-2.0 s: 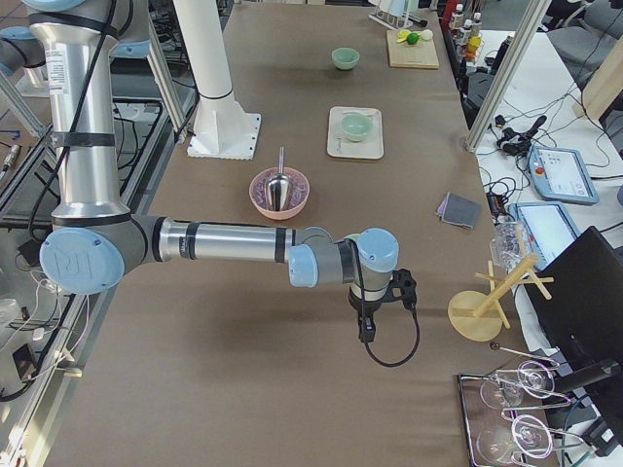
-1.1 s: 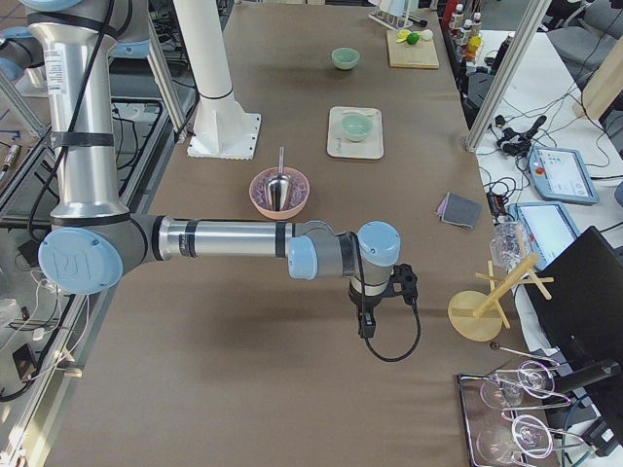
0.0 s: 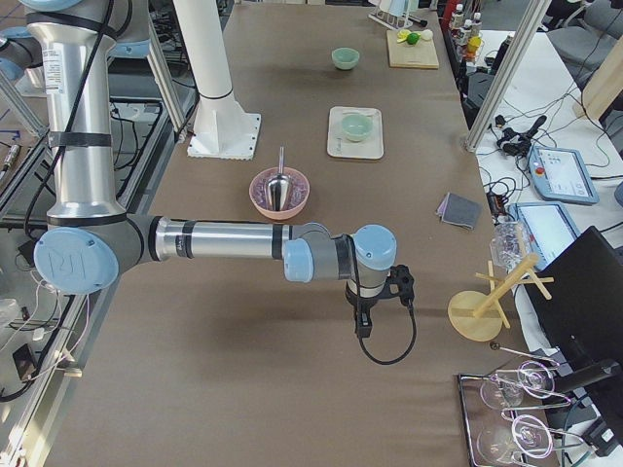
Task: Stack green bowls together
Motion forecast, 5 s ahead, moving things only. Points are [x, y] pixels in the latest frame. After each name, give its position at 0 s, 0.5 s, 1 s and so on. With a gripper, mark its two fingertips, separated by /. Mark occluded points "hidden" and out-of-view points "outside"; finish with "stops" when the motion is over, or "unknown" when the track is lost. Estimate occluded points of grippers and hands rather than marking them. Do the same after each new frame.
green bowl: hidden hidden hidden hidden [356, 255] [356, 255] [356, 255] [364, 243] [372, 200] [375, 152] [370, 137]
robot's left gripper: outside/[349, 4] outside/[348, 5] [348, 9]/[348, 14] [346, 17]/[345, 23] [350, 25]/[350, 32] [352, 26]/[352, 34] [353, 27]/[353, 34] [357, 30]/[356, 37] [349, 44]/[347, 52] [344, 52]/[343, 57] [345, 55]/[345, 55]
robot's right gripper: [355, 297]/[359, 331] [356, 293]/[360, 326] [357, 287]/[362, 320] [359, 274]/[362, 307] [359, 260]/[364, 285] [367, 253]/[371, 276] [364, 265]/[367, 282] [366, 268]/[366, 270] [381, 217]/[381, 219] [370, 166]/[370, 167] [362, 149]/[362, 150]

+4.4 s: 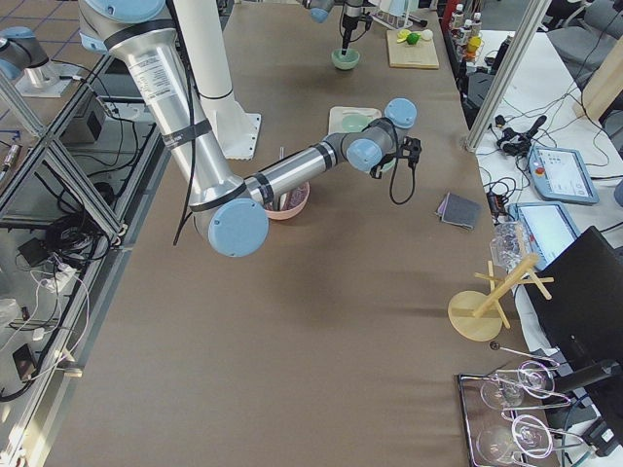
green bowl: [377, 156] [371, 141] [365, 125] [360, 114] [359, 117] [358, 121] stops
green bowl: [346, 58] [348, 61] [350, 64] [353, 67] [354, 73] [355, 78] [356, 86] [356, 99] [357, 112] [357, 118] [357, 118]
robot's left gripper: [345, 50]/[343, 57] [344, 54]/[344, 55] [351, 57]/[351, 58] [352, 62]/[352, 62] [352, 62]/[352, 62] [354, 66]/[354, 66] [352, 83]/[352, 83] [350, 91]/[350, 92] [350, 95]/[350, 96] [353, 100]/[355, 103] [359, 83]/[362, 89]
robot's right gripper: [373, 173]/[373, 174] [364, 154]/[364, 155] [355, 135]/[355, 136] [357, 123]/[357, 124] [358, 124]/[358, 126] [362, 116]/[357, 130] [374, 131]/[367, 153] [381, 164]/[377, 188] [380, 180]/[376, 205] [378, 185]/[375, 210] [382, 196]/[380, 222]

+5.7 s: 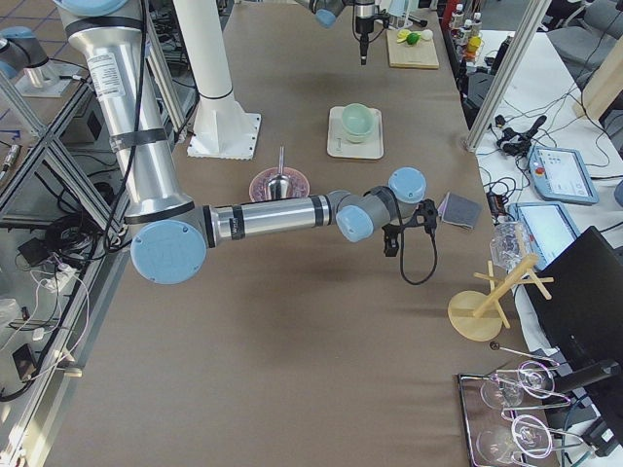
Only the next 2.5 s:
robot's left gripper: [360, 39]/[355, 47] [354, 10]/[348, 18] [341, 4]/[336, 11] [337, 3]/[333, 11] stops
robot's right gripper: [387, 262]/[393, 292] [384, 313]/[395, 347] [382, 333]/[393, 369] [397, 318]/[408, 353] [398, 312]/[410, 347] [401, 305]/[412, 340]

